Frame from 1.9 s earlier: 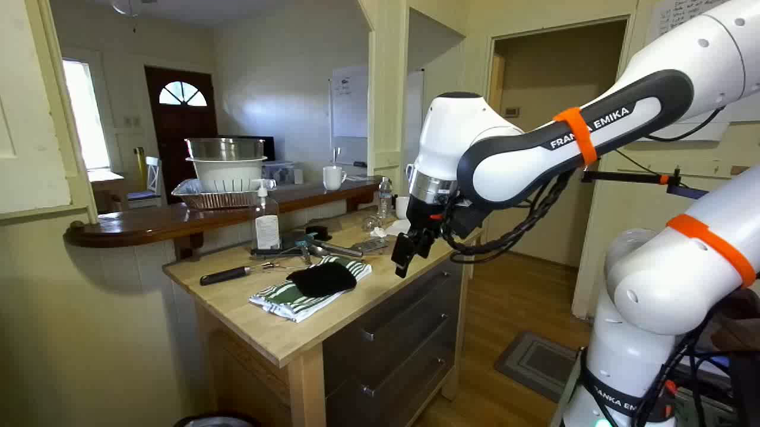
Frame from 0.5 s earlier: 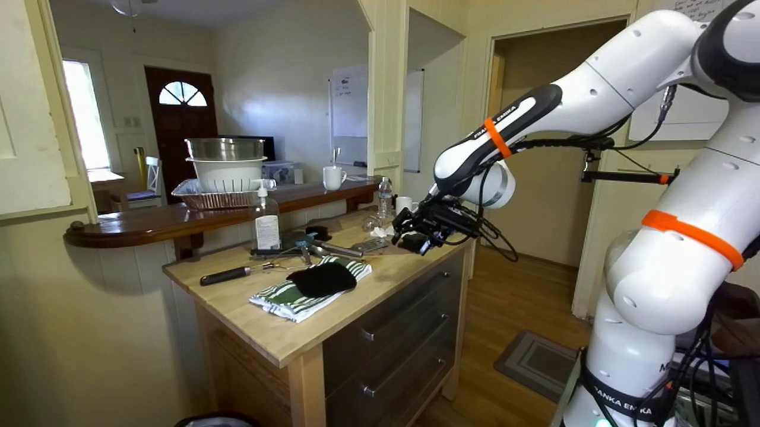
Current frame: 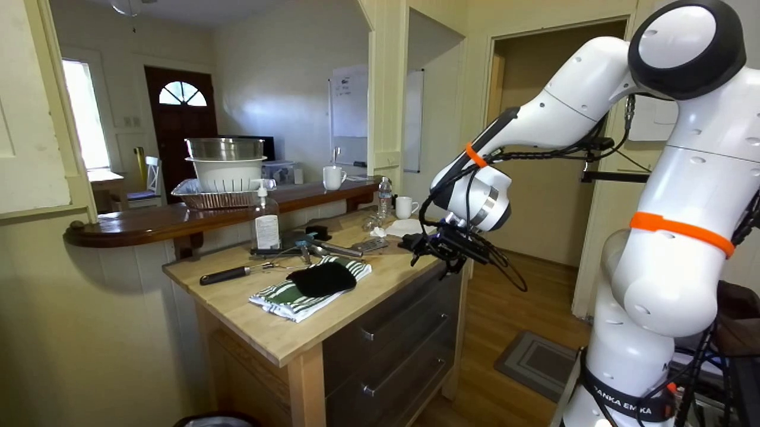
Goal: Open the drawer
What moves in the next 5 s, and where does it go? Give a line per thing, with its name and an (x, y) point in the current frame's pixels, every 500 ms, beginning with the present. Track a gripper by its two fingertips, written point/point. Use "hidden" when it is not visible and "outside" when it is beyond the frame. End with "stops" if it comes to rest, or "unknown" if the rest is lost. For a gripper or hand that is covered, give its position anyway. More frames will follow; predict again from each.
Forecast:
gripper: (439, 279)/(413, 267) (438, 279)/(413, 266) (458, 292)/(433, 276) (456, 298)/(434, 280) (454, 314)/(432, 297) (448, 317)/(429, 300) (443, 313)/(426, 296) (435, 309)/(422, 295) (432, 310)/(422, 300) (425, 305)/(421, 301) (432, 308)/(428, 304)

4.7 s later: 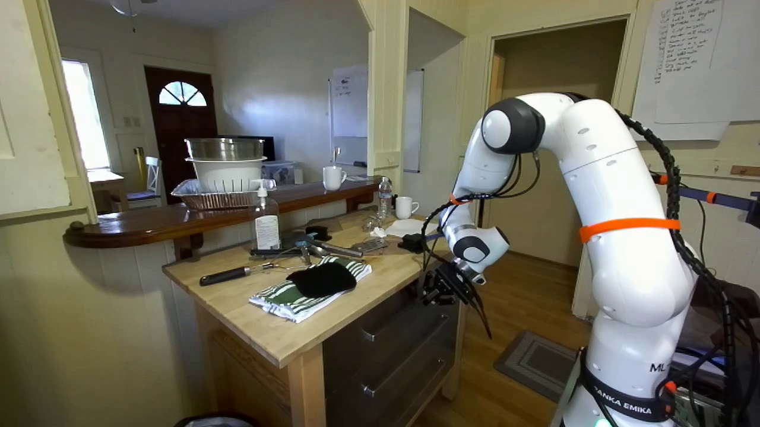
dark-fronted utensil drawer: (394, 318) (403, 327) (411, 336) (417, 342) (413, 339) stops
gripper: (425, 305)/(422, 301) (446, 313)/(442, 310) (488, 337)/(478, 329) (509, 346)/(483, 331) (501, 332)/(474, 318) (501, 323)/(474, 310) (502, 309)/(477, 297) (511, 301)/(485, 291) (514, 262)/(494, 259) (484, 216)/(478, 216) (457, 226)/(457, 226)

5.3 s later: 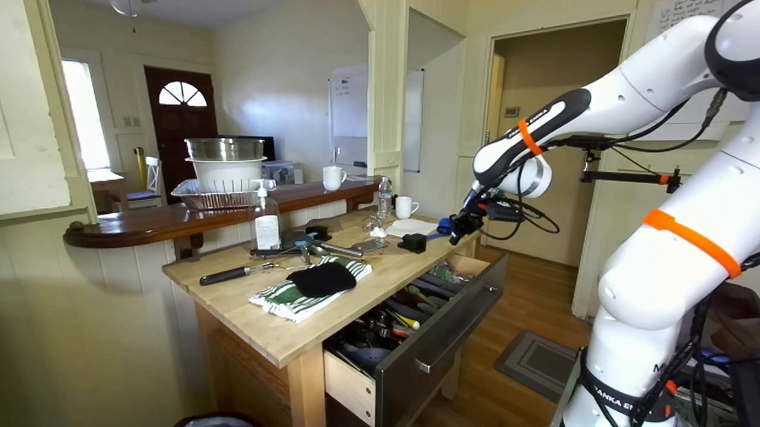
dark-fronted utensil drawer: (411, 337) (411, 337) (411, 337) (411, 337) (411, 337) (411, 337) (411, 337) (414, 339) (418, 342) (427, 347) (437, 351)
gripper: (453, 244)/(452, 244) (449, 272)/(449, 272) (449, 274)/(449, 274) (447, 281)/(446, 281) (443, 283)/(443, 283) (440, 284)/(440, 284) (441, 296)/(440, 296) (446, 316)/(445, 316) (460, 328)/(459, 328) (478, 333)/(478, 333) (481, 327)/(481, 327)

